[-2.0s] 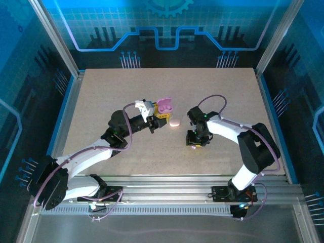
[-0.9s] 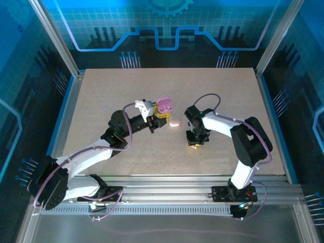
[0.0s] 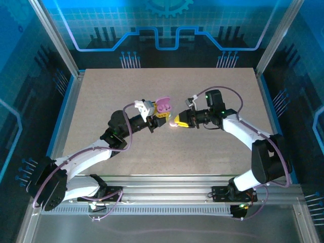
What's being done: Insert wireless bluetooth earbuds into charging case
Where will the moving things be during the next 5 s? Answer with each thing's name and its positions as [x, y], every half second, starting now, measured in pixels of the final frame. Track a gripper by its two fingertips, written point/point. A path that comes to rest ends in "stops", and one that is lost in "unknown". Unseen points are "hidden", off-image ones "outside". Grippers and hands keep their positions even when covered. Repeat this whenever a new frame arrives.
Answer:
purple wireless earbud: [176, 124] [176, 121] [179, 113] [173, 113] [170, 112] [169, 111] [168, 110] [164, 111] stops
robot's right gripper: [175, 120]/[176, 121] [176, 116]/[176, 118] [178, 107]/[179, 108] [169, 108]/[171, 108] [169, 106]/[171, 107] [167, 104]/[169, 105] [167, 104]/[168, 105] [162, 105]/[164, 106] [161, 106]/[164, 107] [162, 107]/[166, 107] [163, 108]/[168, 109]

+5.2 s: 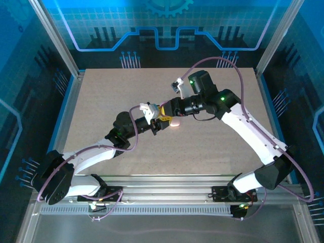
purple charging case: [167, 109] [167, 110] [168, 110] [169, 112] [169, 112] [171, 112] [175, 123] [176, 132] [177, 135] [178, 138] [178, 139]
robot's left gripper: [169, 108]/[173, 115] [169, 108]/[173, 115] [169, 109]/[173, 116] [170, 109]/[174, 115] [172, 109]/[175, 116] [171, 108]/[176, 118] [156, 105]/[166, 118] [145, 102]/[159, 112] [144, 101]/[158, 111] [125, 98]/[144, 103] [106, 114]/[123, 114]
robot's right gripper: [162, 109]/[166, 109] [163, 108]/[168, 108] [173, 91]/[180, 92] [167, 103]/[174, 103] [169, 111]/[172, 114] [171, 112]/[173, 114] [180, 117]/[182, 119] [176, 134]/[178, 135] [176, 136]/[181, 139] [202, 111]/[215, 114] [208, 116]/[221, 113]

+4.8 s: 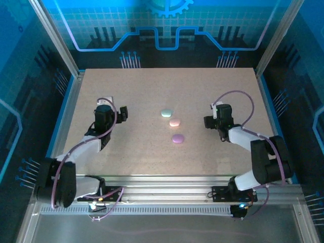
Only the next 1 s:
robot's left gripper: [104, 107]/[122, 106] [103, 117]/[120, 116] [101, 112]/[119, 111]

